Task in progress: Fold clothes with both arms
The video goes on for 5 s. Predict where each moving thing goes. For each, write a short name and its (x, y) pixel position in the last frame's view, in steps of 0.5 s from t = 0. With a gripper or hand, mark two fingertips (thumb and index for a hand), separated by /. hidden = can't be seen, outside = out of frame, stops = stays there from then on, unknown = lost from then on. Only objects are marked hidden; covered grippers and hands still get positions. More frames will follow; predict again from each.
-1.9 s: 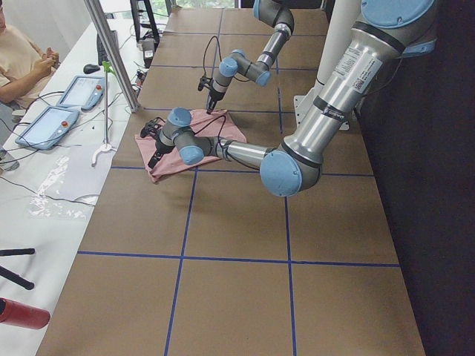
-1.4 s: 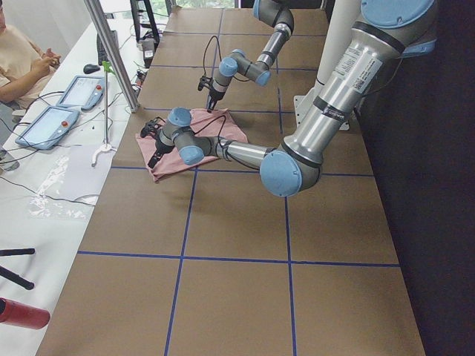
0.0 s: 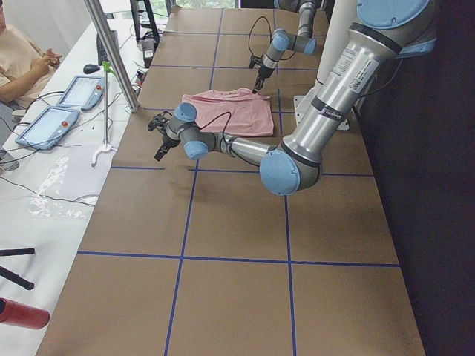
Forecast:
robot's left gripper: (159, 159)/(169, 147) (162, 156)/(173, 144) (192, 146)/(199, 131) (240, 137)/(242, 121) (266, 136)/(264, 121) (273, 136)/(271, 126) (277, 135)/(275, 126) (276, 133)/(275, 126) (274, 134)/(272, 126) (274, 135)/(272, 127) (273, 133)/(273, 130)
robot's right gripper: (255, 93)/(255, 93) (258, 93)/(258, 90) (262, 87)/(262, 80) stops

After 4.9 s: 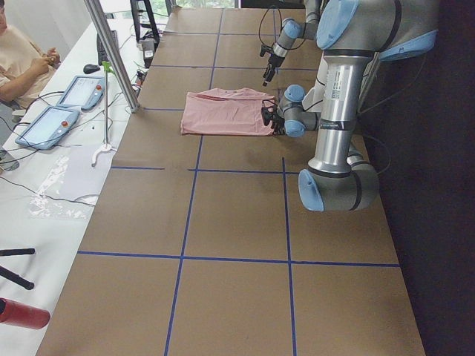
robot's right gripper: (264, 86)/(264, 79) (266, 91)/(267, 84) (265, 95)/(267, 88) (264, 99)/(265, 91) (263, 100)/(264, 93) stops

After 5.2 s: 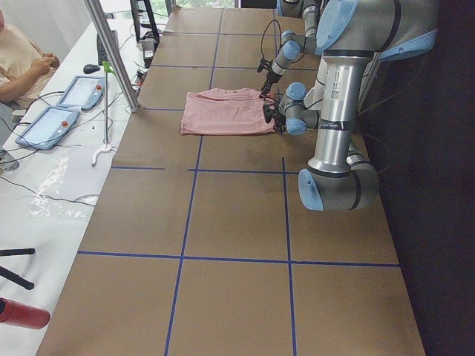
pink shirt: (227, 113) (227, 113) (227, 113) (227, 113) (227, 113) (227, 113) (227, 113) (228, 112) (228, 112) (228, 111) (238, 110)
robot's left gripper: (275, 129)/(275, 128) (275, 128)/(275, 128) (274, 128)/(274, 128) (274, 128)/(274, 128) (274, 128)/(274, 127) (274, 128)/(274, 128) (274, 128)/(274, 128) (274, 128)/(274, 128) (274, 128)/(274, 127) (274, 125)/(274, 124) (285, 103)/(285, 103)
robot's right gripper: (261, 98)/(262, 93) (261, 99)/(263, 91) (261, 99)/(263, 92) (262, 98)/(263, 93) (262, 96)/(262, 96) (262, 96)/(263, 95) (263, 98)/(264, 92) (264, 98)/(265, 94) (264, 97)/(265, 95) (264, 94)/(264, 94) (269, 78)/(269, 78)

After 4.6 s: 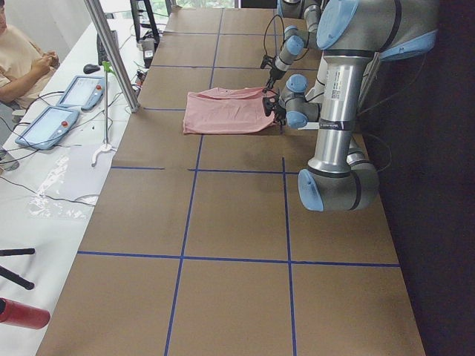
pink shirt: (229, 111) (241, 110) (252, 108) (251, 112) (246, 117) (241, 117) (239, 114) stops
robot's left gripper: (275, 121)/(275, 121) (289, 96)/(289, 96) (286, 87)/(286, 87) (261, 99)/(261, 99) (242, 115)/(242, 115) (233, 125)/(233, 125) (221, 130)/(221, 128) (204, 134)/(211, 121) (199, 144)/(211, 131) (193, 181)/(205, 166) (190, 223)/(201, 203)
robot's right gripper: (264, 92)/(264, 92) (272, 73)/(272, 73) (274, 67)/(274, 67) (255, 76)/(255, 76) (234, 90)/(234, 90) (223, 98)/(223, 97) (218, 97)/(218, 96) (206, 90)/(209, 80) (212, 57)/(213, 47) (226, 32)/(225, 22) (240, 18)/(240, 10)

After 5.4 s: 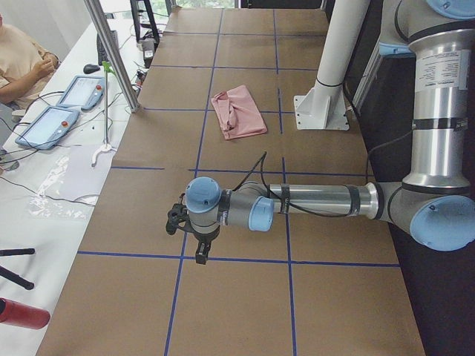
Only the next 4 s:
human hand on the left: (48, 60)/(53, 65) (44, 60)/(49, 64) (40, 60)/(45, 64) (38, 61)/(43, 64) (39, 62)/(45, 65) (45, 64)/(50, 66) (51, 67)/(55, 68) (63, 64)/(69, 66) (79, 56)/(90, 62)
human hand on the right: (51, 56)/(56, 64) (46, 56)/(52, 63) (41, 56)/(47, 63) (38, 57)/(44, 63) (38, 58)/(44, 63) (44, 60)/(50, 64) (51, 62)/(56, 65) (56, 61)/(61, 63) (59, 56)/(64, 60)
robot's left gripper: (206, 260)/(213, 234) (215, 266)/(218, 237) (219, 269)/(222, 239) (220, 270)/(222, 241) (220, 271)/(223, 242) (222, 273)/(224, 244) stops

